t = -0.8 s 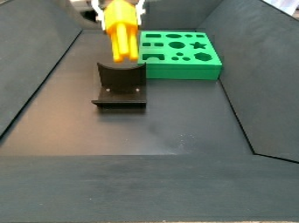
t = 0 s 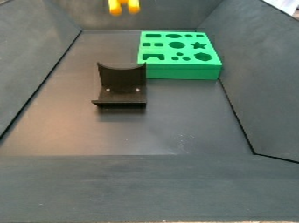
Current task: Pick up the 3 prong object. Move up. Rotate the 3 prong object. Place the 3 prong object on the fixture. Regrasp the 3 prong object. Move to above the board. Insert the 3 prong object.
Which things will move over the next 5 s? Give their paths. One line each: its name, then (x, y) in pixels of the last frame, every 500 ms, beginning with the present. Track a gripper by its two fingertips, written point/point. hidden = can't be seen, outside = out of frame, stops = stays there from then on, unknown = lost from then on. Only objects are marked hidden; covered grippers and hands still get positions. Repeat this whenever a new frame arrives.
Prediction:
yellow three-prong object: (122, 0) hidden hidden hidden hidden hidden (168, 0) (180, 13) (186, 23) (186, 31) (185, 35)
gripper: outside outside outside outside outside outside outside (174, 9)/(187, 10) (181, 19)/(193, 22) (182, 26)/(192, 30) (182, 31)/(191, 35)

